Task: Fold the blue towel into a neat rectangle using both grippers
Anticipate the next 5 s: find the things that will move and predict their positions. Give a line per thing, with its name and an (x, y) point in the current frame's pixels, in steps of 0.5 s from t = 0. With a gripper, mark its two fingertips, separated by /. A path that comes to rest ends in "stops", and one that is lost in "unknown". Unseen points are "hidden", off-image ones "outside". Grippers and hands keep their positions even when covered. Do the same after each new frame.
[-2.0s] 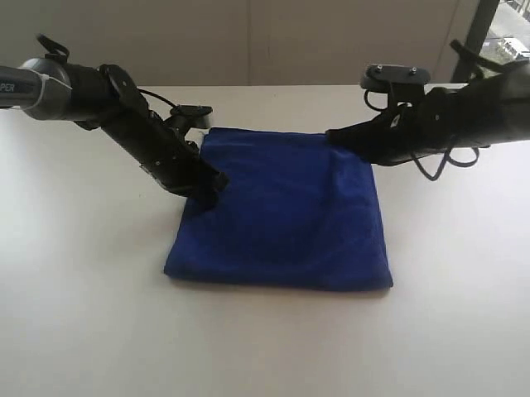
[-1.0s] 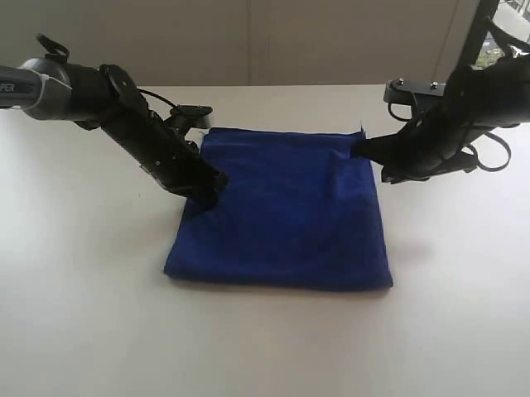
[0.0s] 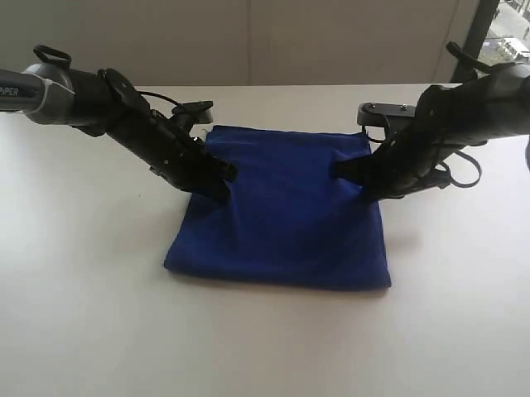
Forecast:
blue towel: (282, 211) (284, 212) (284, 212) (284, 211) (290, 209) (294, 208) stops
robot's left gripper: (228, 198)/(230, 198) (228, 198)/(230, 198) (228, 198)/(230, 198) (228, 199)/(230, 199) (228, 201)/(230, 201) (218, 169)/(220, 169) (221, 242)/(223, 243) (210, 275)/(213, 276) (193, 260)/(193, 263) (189, 265)/(183, 297) (192, 254)/(187, 286)
robot's right gripper: (365, 198)/(365, 198) (372, 204)/(372, 204) (359, 196)/(384, 196) (364, 183)/(364, 183) (373, 181)/(373, 181) (388, 150)/(388, 150) (371, 229)/(371, 229) (383, 277)/(384, 277) (381, 254)/(387, 248) (391, 285)/(397, 247) (385, 298)/(392, 247)

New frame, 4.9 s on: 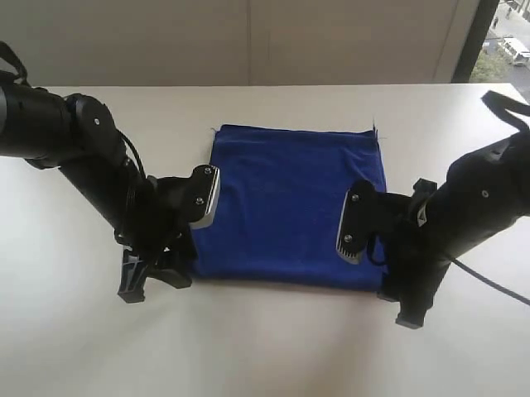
blue towel: (294, 210) (294, 210) (295, 211) (289, 224) (287, 222) (286, 220) (285, 218) (284, 215) stops
robot's left gripper: (191, 257)/(186, 289) (193, 264)/(187, 293) (191, 272)/(190, 276) (171, 271)/(172, 275) (146, 282)/(147, 287) (184, 190)/(186, 194) (178, 166)/(181, 170) (189, 169)/(192, 172) (190, 169)/(193, 172) (181, 161)/(206, 191) (186, 183)/(189, 185)
robot's right gripper: (385, 297)/(392, 246) (383, 305)/(388, 261) (392, 281)/(392, 279) (408, 291)/(408, 289) (404, 285)/(403, 282) (408, 205)/(409, 203) (389, 173)/(389, 171) (365, 164)/(366, 163) (364, 162)/(364, 160) (357, 160)/(371, 129) (390, 147)/(390, 147)

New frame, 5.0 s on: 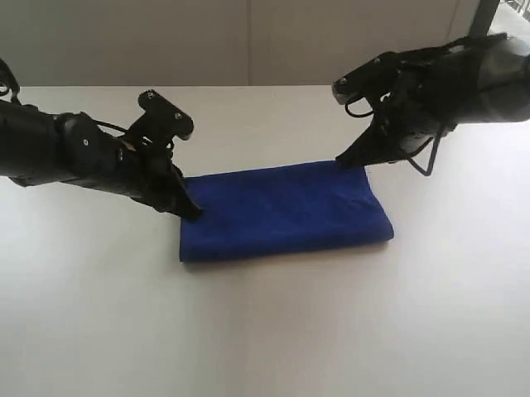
robot's left gripper: (186, 183)/(189, 185) (181, 164)/(184, 165) (160, 199)/(163, 199) (168, 215)/(171, 214) (184, 198)/(187, 197) (191, 188)/(193, 188) (155, 183)/(158, 183) (84, 164)/(87, 163) outside outside outside
robot's right gripper: (390, 147)/(390, 147) (385, 181)/(385, 181) (385, 202)/(385, 202) (384, 218)/(384, 218) (387, 228)/(387, 228) (390, 230)/(390, 229) (406, 194)/(407, 194) (469, 155)/(469, 155) outside outside outside

